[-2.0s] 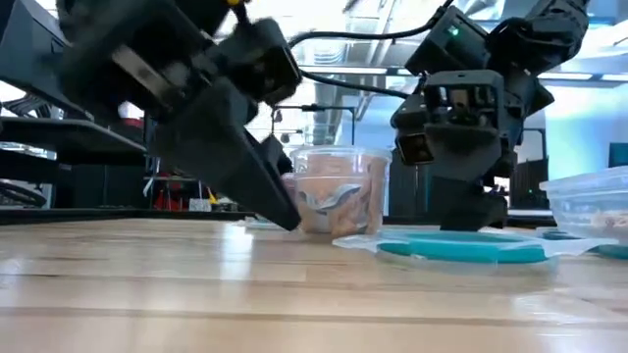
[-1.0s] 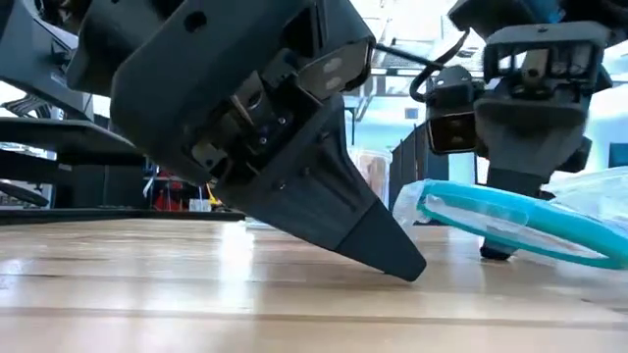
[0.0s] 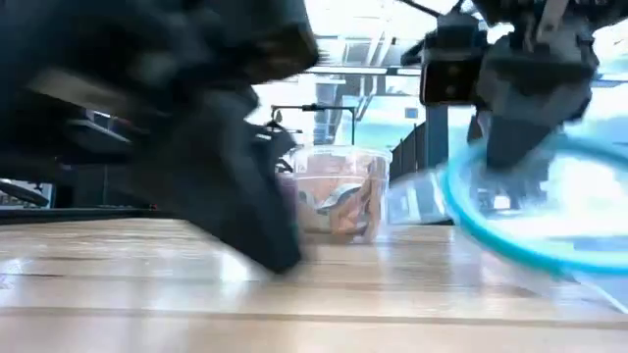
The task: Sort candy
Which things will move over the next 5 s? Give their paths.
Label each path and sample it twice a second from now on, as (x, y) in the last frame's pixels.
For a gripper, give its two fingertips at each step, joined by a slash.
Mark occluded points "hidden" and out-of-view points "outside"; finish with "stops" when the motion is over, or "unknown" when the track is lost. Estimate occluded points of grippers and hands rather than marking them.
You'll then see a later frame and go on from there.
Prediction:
clear lid with teal rim: (551, 205) (393, 126) (360, 117) (344, 139) (336, 138) (338, 147) (340, 154) (339, 152) (336, 150) (336, 148) (333, 144)
left gripper: (286, 271)/(295, 260) (219, 124)/(223, 119) (201, 113)/(205, 109) (213, 113)/(217, 108) (241, 93)/(245, 89) (309, 120)/(313, 115) (340, 146)/(344, 141) (338, 128)/(342, 123) (326, 94)/(330, 89) (293, 130)/(294, 126) (310, 137)/(306, 135)
right gripper: (500, 168)/(505, 190) (366, 112)/(375, 125) (337, 110)/(346, 118) (324, 133)/(339, 140) (322, 129)/(339, 140) (327, 133)/(342, 146) (337, 124)/(347, 147) (351, 109)/(355, 135) (369, 102)/(372, 120) (402, 160)/(407, 162) (402, 183)/(402, 179)

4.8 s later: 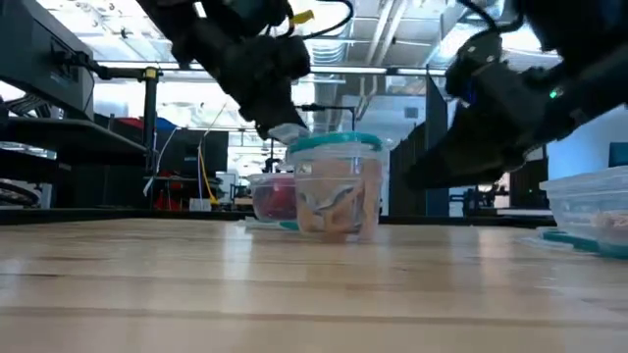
clear lid with teal rim: (336, 144) (329, 143) (322, 141) (315, 141) (310, 143) (306, 145) (300, 146) (293, 146) (297, 146) (316, 147) (317, 146)
tall clear container of tan candy: (338, 195) (333, 195) (328, 194) (324, 194) (323, 194) (321, 194) stops
left gripper: (304, 137)/(300, 135) (319, 138)/(315, 135) (334, 138)/(330, 135) (348, 138)/(345, 135) (359, 136)/(358, 131) (369, 133)/(371, 127) (359, 127)/(363, 121) (265, 123)/(269, 119) (196, 174)/(202, 168) (257, 175)/(261, 169) (261, 172)/(266, 166)
right gripper: (407, 183)/(406, 176) (394, 182)/(396, 182) (380, 181)/(385, 187) (369, 180)/(377, 191) (369, 180)/(377, 192) (368, 180)/(377, 192) (369, 182)/(377, 193) (371, 187)/(380, 198) (370, 187)/(379, 198) (368, 186)/(377, 197) (362, 177)/(371, 190)

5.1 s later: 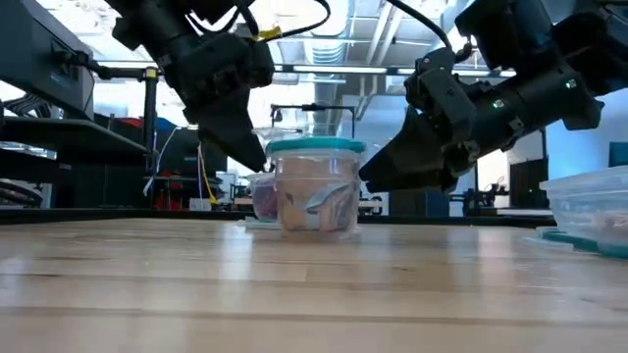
clear lid with teal rim: (316, 146) (317, 147) (328, 149) (331, 150) (330, 151) (324, 153) (320, 155) (319, 155) (320, 155) stops
left gripper: (259, 171)/(264, 165) (254, 138)/(257, 135) (293, 136)/(286, 152) (255, 171)/(257, 171) (253, 193)/(258, 188) (265, 203)/(269, 199) (255, 196)/(259, 192) (224, 133)/(228, 128) (210, 138)/(214, 134) (234, 132)/(238, 127) (279, 141)/(280, 137)
right gripper: (360, 175)/(369, 188) (360, 176)/(369, 189) (360, 176)/(369, 189) (361, 174)/(369, 188) (367, 169)/(372, 175) (340, 164)/(346, 173) (329, 140)/(336, 147) (289, 102)/(294, 114) (286, 141)/(293, 149) (343, 130)/(347, 136) (385, 143)/(389, 150)

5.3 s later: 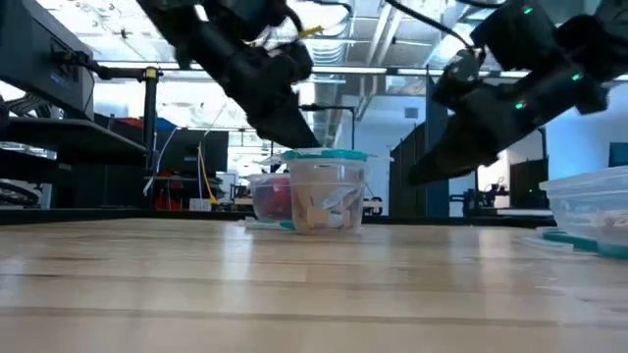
clear lid with teal rim: (325, 156) (330, 158) (331, 159) (328, 159) (328, 158) (330, 154) (334, 147) (340, 145) (355, 144) (368, 143) (366, 145)
tall clear container of tan candy: (327, 196) (331, 197) (331, 197) (327, 196) (327, 196) (329, 195) (332, 193) (338, 192) (354, 192) (367, 192) (365, 193)
left gripper: (319, 150)/(315, 148) (342, 153)/(338, 152) (355, 155)/(351, 154) (330, 140)/(329, 137) (277, 117)/(281, 113) (260, 135)/(264, 130) (266, 161)/(270, 156) (265, 162)/(269, 157) (269, 159)/(273, 155) (276, 133)/(280, 128) (314, 134)/(314, 131)
right gripper: (408, 174)/(412, 183) (383, 171)/(388, 180) (381, 176)/(386, 184) (384, 141)/(388, 151) (339, 106)/(343, 116) (309, 143)/(317, 149) (314, 134)/(322, 140) (317, 132)/(325, 139) (324, 132)/(331, 138) (344, 97)/(348, 105) (397, 147)/(402, 154)

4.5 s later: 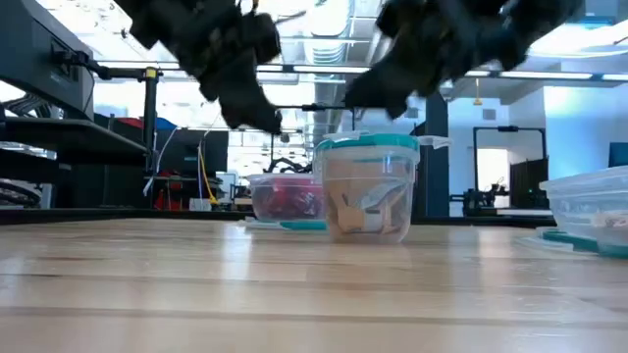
clear lid with teal rim: (368, 143) (366, 145) (363, 146) (364, 143) (372, 143) (372, 144) (368, 145) (350, 144) (334, 144) (330, 145) (326, 147)
tall clear container of tan candy: (367, 192) (365, 193) (362, 194) (364, 193) (371, 192) (371, 193) (366, 193) (347, 192) (330, 191) (327, 192) (324, 193)
left gripper: (276, 133)/(280, 128) (314, 134)/(314, 131) (354, 128)/(352, 125) (395, 118)/(394, 113) (410, 139)/(407, 137) (410, 140)/(407, 138) (411, 142)/(408, 139) (410, 146)/(410, 141) (399, 148)/(402, 142) (353, 144)/(356, 139) (307, 140)/(309, 135)
right gripper: (344, 97)/(348, 105) (397, 147)/(402, 154) (438, 176)/(443, 182) (432, 134)/(438, 143) (433, 120)/(440, 130) (433, 128)/(439, 139) (420, 156)/(428, 169) (420, 149)/(427, 160) (416, 139)/(421, 148) (391, 121)/(395, 128) (366, 102)/(370, 109)

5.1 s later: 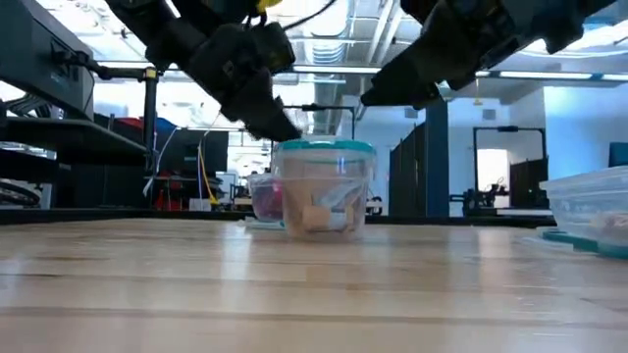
clear lid with teal rim: (325, 147) (336, 145) (313, 153) (309, 167) (304, 181) (303, 174) (303, 161) (303, 149) (312, 147) (322, 145) (384, 176)
tall clear container of tan candy: (324, 193) (327, 188) (314, 194) (310, 191) (305, 187) (304, 185) (304, 184) (304, 183) (313, 188) (318, 191) (345, 189)
left gripper: (297, 139)/(300, 134) (325, 117)/(328, 112) (283, 151)/(286, 147) (264, 143)/(268, 139) (246, 136)/(250, 131) (244, 146)/(248, 141) (246, 160)/(251, 155) (249, 174)/(254, 169) (246, 154)/(250, 149) (243, 131)/(247, 126) (247, 125)/(251, 120)
right gripper: (361, 98)/(365, 105) (356, 139)/(368, 148) (346, 106)/(349, 119) (342, 118)/(347, 128) (338, 130)/(345, 138) (338, 131)/(345, 138) (338, 128)/(346, 136) (338, 126)/(347, 133) (351, 133)/(360, 144) (370, 148)/(373, 175) (412, 165)/(417, 191)

